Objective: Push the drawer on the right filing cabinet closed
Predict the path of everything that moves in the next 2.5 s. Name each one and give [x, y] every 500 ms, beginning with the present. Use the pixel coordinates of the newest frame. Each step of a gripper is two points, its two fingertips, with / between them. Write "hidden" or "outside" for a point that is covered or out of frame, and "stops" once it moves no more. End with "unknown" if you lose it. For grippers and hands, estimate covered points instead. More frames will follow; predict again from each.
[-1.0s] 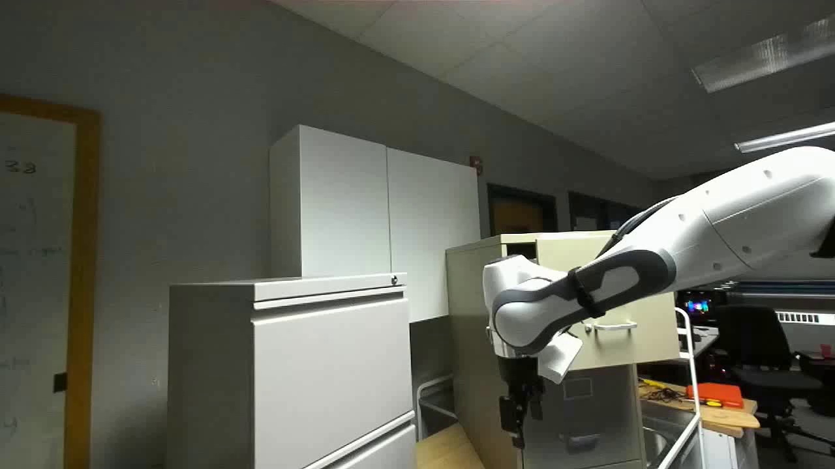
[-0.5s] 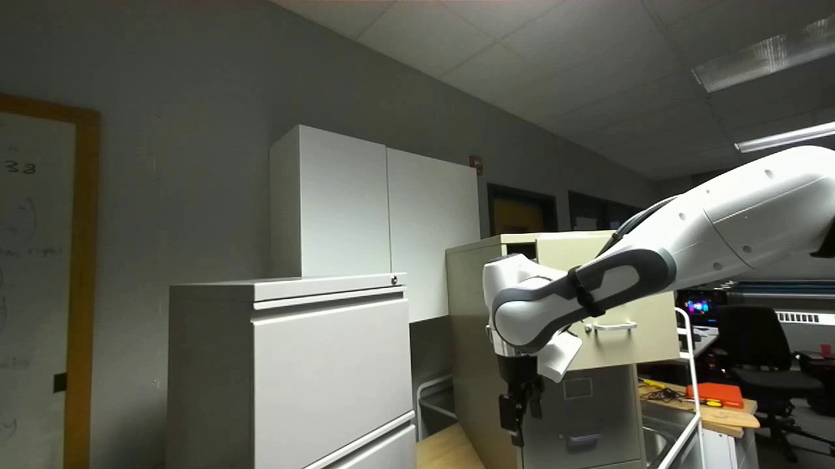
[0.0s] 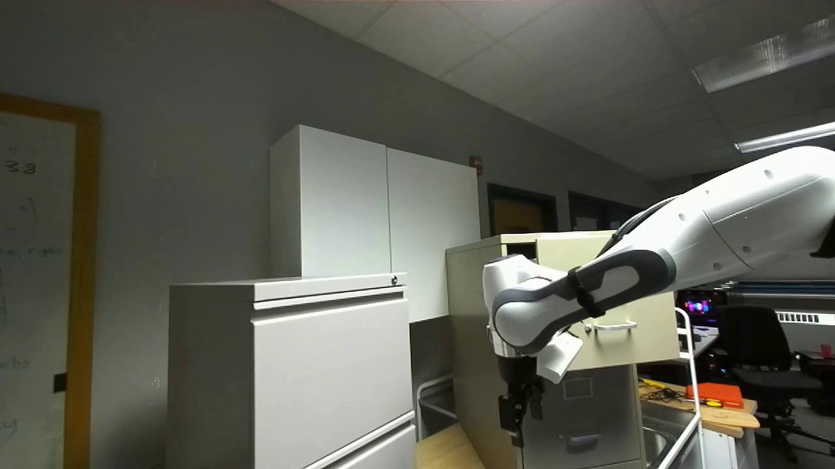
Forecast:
gripper: [537, 418]/[520, 443] [535, 408]/[525, 419] [548, 376]/[548, 376] [570, 357]/[570, 357] stops

